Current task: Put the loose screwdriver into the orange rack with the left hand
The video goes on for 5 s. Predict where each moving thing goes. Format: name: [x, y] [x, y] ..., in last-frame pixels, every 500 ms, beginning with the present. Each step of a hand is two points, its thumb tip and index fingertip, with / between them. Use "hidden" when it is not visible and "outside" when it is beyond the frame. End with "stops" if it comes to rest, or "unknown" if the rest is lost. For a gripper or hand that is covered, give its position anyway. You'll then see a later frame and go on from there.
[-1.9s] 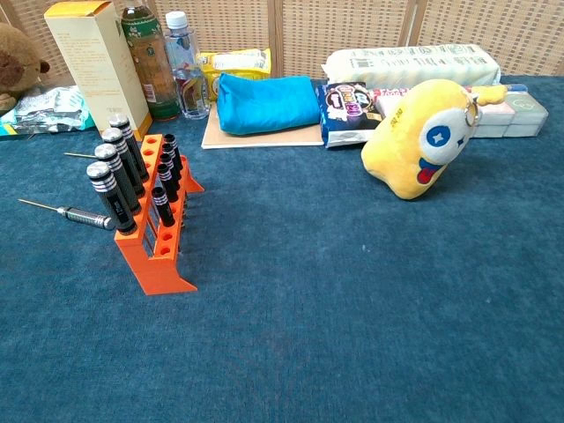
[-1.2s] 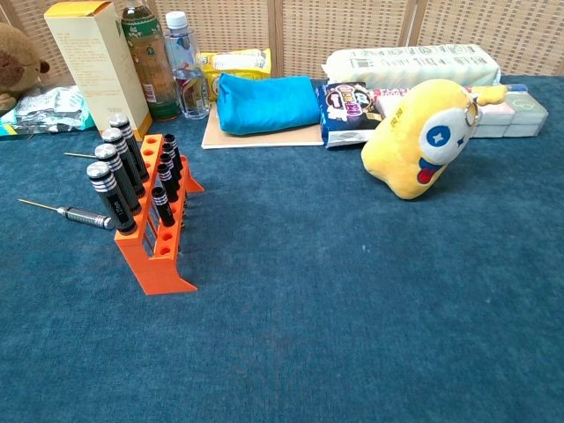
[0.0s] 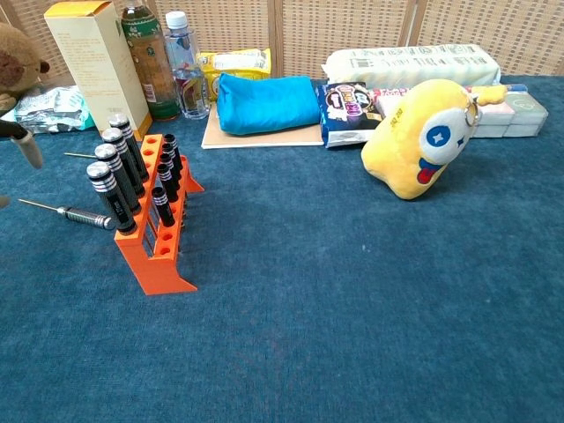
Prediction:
black-handled screwdriver: [78, 215] [78, 215] [78, 215] [78, 215] [78, 215] [78, 214] [81, 213] [66, 194] [35, 160] [18, 123] [3, 67]
left robot hand: [6, 201]/[39, 165] [52, 219]/[79, 189] [75, 227]/[100, 203] [81, 227]/[104, 204] [89, 227]/[108, 206] [95, 227]/[108, 209] [93, 230]/[103, 215] [70, 212]/[88, 199] [20, 165]/[40, 152] [0, 109]/[4, 96] outside

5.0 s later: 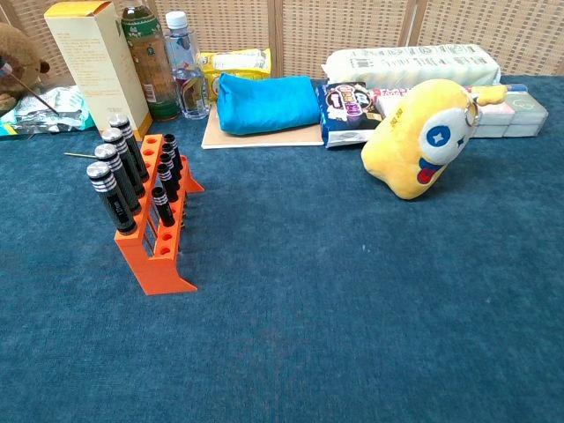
black-handled screwdriver: [3, 67] [42, 52] [71, 31] [74, 49] [76, 58] [82, 63] [90, 69] [92, 73] [88, 75] [90, 78] [92, 81]
left robot hand: outside outside outside [18, 0]/[46, 0] [28, 11]/[55, 0] [38, 18]/[66, 0] [49, 29]/[75, 7] [52, 34]/[76, 13] [48, 37]/[72, 16] [52, 41]/[75, 22] [56, 44]/[79, 25]

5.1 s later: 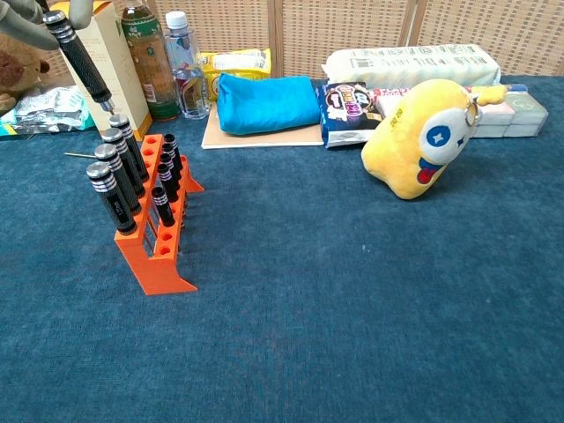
black-handled screwdriver: [93, 81] [98, 90] [105, 100] [114, 112] [120, 123] [125, 128] [127, 133] stops
left robot hand: [56, 44]/[79, 26] [63, 54]/[86, 35] [71, 64]/[93, 47] [85, 81]/[106, 65] [93, 94]/[115, 78] [102, 101]/[122, 87] [105, 108]/[126, 94] [105, 112]/[125, 98] [103, 109]/[125, 100] [102, 104]/[128, 100] [99, 106]/[132, 99]

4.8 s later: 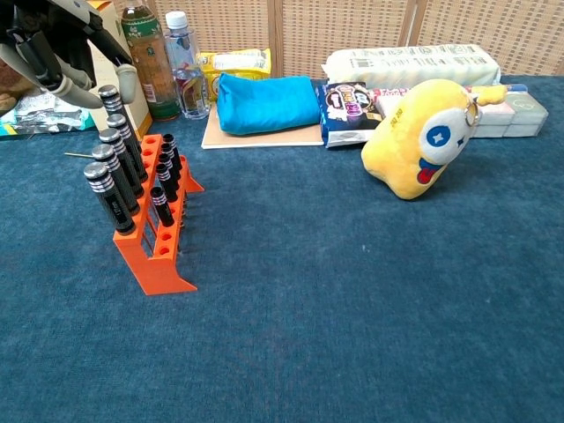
black-handled screwdriver: [128, 135] [125, 139] [135, 135] [141, 136] stops
left robot hand: [100, 104]/[128, 100] [96, 110]/[142, 95] [114, 89]/[160, 67] [106, 88]/[157, 59] [111, 72]/[148, 50] [129, 44]/[123, 53] [147, 58]/[123, 74] [162, 75]/[136, 89] [171, 86]/[148, 98] [173, 93]/[149, 101] [172, 93]/[147, 101]

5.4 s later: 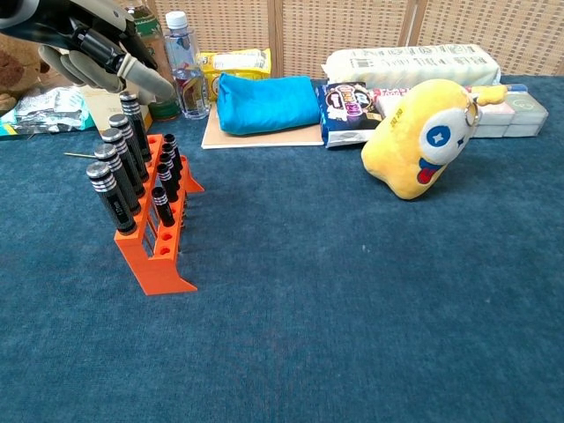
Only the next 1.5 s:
left robot hand: [171, 93]/[145, 101] [172, 94]/[147, 103] [160, 68]/[149, 67] outside

